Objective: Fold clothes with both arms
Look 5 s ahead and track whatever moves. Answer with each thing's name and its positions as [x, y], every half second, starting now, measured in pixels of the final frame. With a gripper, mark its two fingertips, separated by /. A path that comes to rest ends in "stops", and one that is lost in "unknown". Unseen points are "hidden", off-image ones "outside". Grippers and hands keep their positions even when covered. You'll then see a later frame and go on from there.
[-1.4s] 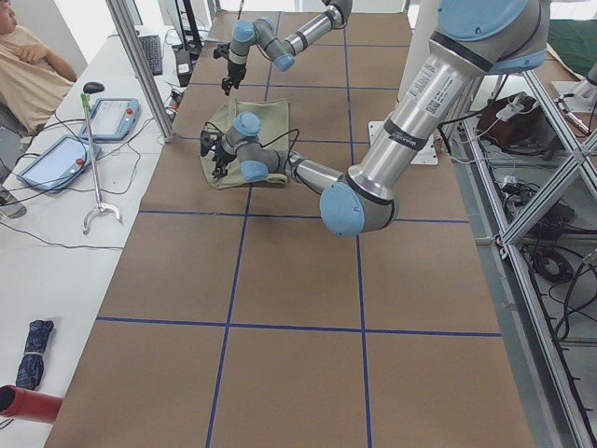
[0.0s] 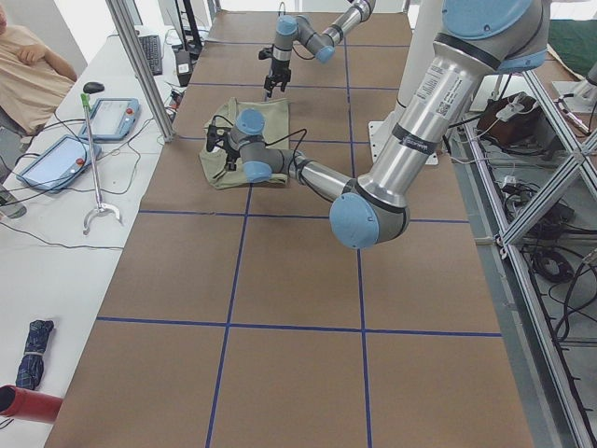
olive green shirt: [247, 143] [247, 143] [247, 143] [247, 143] [247, 143] [247, 143] [248, 142] [257, 136] [265, 130] [281, 123] [298, 119]
robot's left gripper: [227, 168]/[229, 154] [227, 168]/[229, 154] [227, 168]/[228, 154] [225, 168]/[227, 154] [223, 168]/[224, 154] [223, 166]/[224, 152] [223, 166]/[225, 152] [224, 165]/[226, 151] [227, 165]/[228, 151] [231, 164]/[232, 150] [245, 161]/[246, 146]
robot's right gripper: [270, 97]/[282, 92] [278, 99]/[290, 94] [281, 102]/[292, 96] [285, 101]/[291, 99] [288, 100]/[288, 100] [289, 99]/[289, 99] [290, 97]/[290, 97] [295, 91]/[295, 91] [315, 88]/[315, 88] [336, 85]/[336, 85] [360, 88]/[360, 88]

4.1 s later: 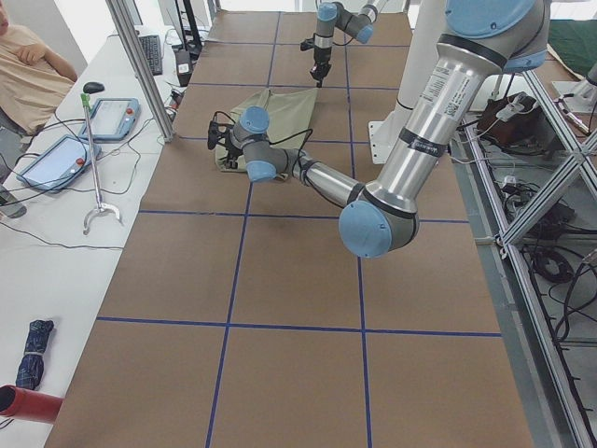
olive green shirt: [267, 129] [284, 122] [301, 118] [314, 117] [319, 117] [319, 117] [319, 117] [318, 117] [315, 120] [312, 123] [304, 127]
robot's left gripper: [227, 165]/[229, 151] [233, 164]/[234, 150] [247, 159]/[248, 144] [263, 151]/[262, 136] [290, 148]/[286, 130] [309, 159]/[303, 143] [315, 162]/[309, 148] [311, 164]/[306, 153] [309, 164]/[306, 157] [300, 167]/[300, 166] [260, 159]/[260, 159]
robot's right gripper: [319, 88]/[319, 88] [340, 85]/[340, 85] [365, 89]/[365, 89] [384, 92]/[384, 92] [385, 95]/[388, 91] [344, 89]/[356, 82] [315, 80]/[328, 75] stops

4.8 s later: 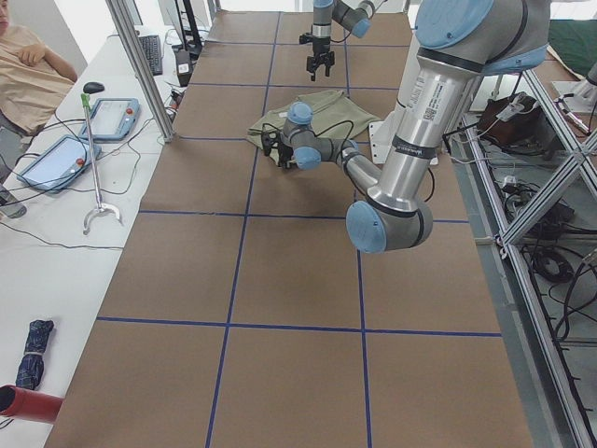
olive green shirt: [310, 125] [296, 130] [282, 136] stops
robot's left gripper: [279, 165]/[279, 165] [233, 152]/[233, 152] [215, 151]/[215, 150] [240, 150]/[239, 137] [251, 155]/[251, 141] [253, 160]/[252, 146] stops
robot's right gripper: [314, 81]/[328, 77] [313, 81]/[326, 77] [307, 81]/[320, 78] [306, 95]/[318, 91] [321, 114]/[325, 103] [332, 117]/[329, 103] [331, 121]/[327, 107] [330, 123]/[325, 108] [329, 124]/[324, 109] [328, 120]/[324, 106] [328, 104]/[322, 90]

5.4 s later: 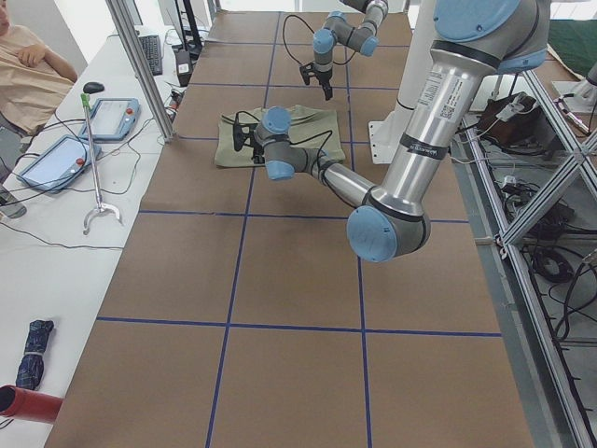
robot's left gripper: [254, 159]/[253, 144] [257, 162]/[256, 147] [258, 163]/[257, 149] [258, 163]/[257, 149] [258, 163]/[257, 149] [258, 164]/[257, 149] [262, 164]/[261, 150] [263, 164]/[262, 149] [266, 162]/[265, 145] stops
robot's right gripper: [328, 100]/[322, 86] [320, 113]/[314, 99] [315, 121]/[308, 106] [306, 114]/[300, 99] [308, 99]/[302, 85] [293, 110]/[288, 96] [286, 116]/[284, 102] [300, 115]/[309, 104] [306, 112]/[320, 107] [313, 114]/[326, 109] [317, 115]/[328, 110]

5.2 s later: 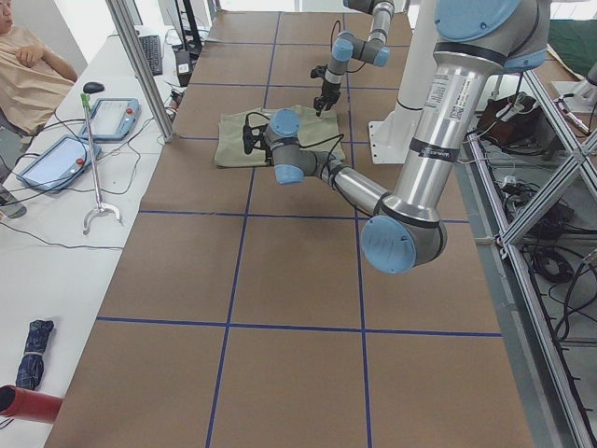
robot's left gripper: [267, 161]/[266, 143] [267, 160]/[266, 142] [267, 160]/[266, 142] [268, 159]/[266, 141] [268, 158]/[267, 140] [271, 156]/[268, 138] [299, 148]/[292, 132] [328, 158]/[320, 143] [344, 162]/[337, 149] [345, 162]/[339, 151] [341, 158]/[340, 155]
robot's right gripper: [320, 116]/[328, 112] [325, 115]/[328, 114] [325, 114]/[332, 111] [326, 115]/[334, 111] [330, 114]/[331, 114] [330, 113]/[331, 112] stops

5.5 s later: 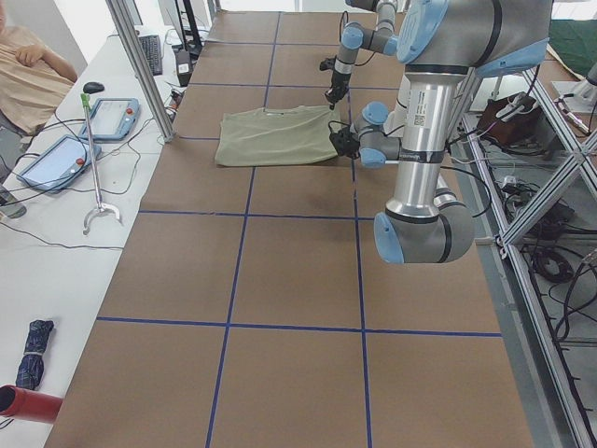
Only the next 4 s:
olive green shirt: [279, 137] [280, 134] [281, 132] [274, 133] [267, 134] [265, 134] stops
robot's left gripper: [341, 154]/[341, 153] [347, 141]/[347, 140] [330, 114]/[329, 114] [286, 119]/[285, 118] [258, 133]/[258, 133] [245, 143]/[245, 142] [225, 155]/[224, 148] [215, 165]/[215, 155] [202, 200]/[207, 190]
robot's right gripper: [332, 109]/[333, 109] [343, 100]/[344, 100] [329, 85]/[329, 85] [293, 85]/[294, 85] [262, 96]/[263, 96] [246, 105]/[247, 105] [233, 97]/[241, 94] [227, 76]/[237, 69] [235, 48]/[239, 39]

